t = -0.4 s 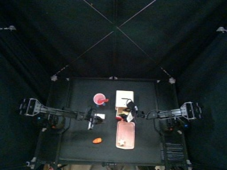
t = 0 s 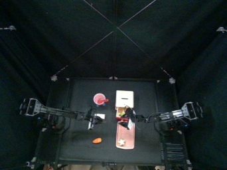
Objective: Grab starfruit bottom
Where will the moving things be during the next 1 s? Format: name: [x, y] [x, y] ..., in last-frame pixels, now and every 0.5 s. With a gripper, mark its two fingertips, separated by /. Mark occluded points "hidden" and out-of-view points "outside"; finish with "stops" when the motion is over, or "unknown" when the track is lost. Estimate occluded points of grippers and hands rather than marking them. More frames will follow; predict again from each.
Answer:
right gripper: [118, 123]/[121, 117] [122, 141]/[122, 134] [122, 145]/[121, 138]

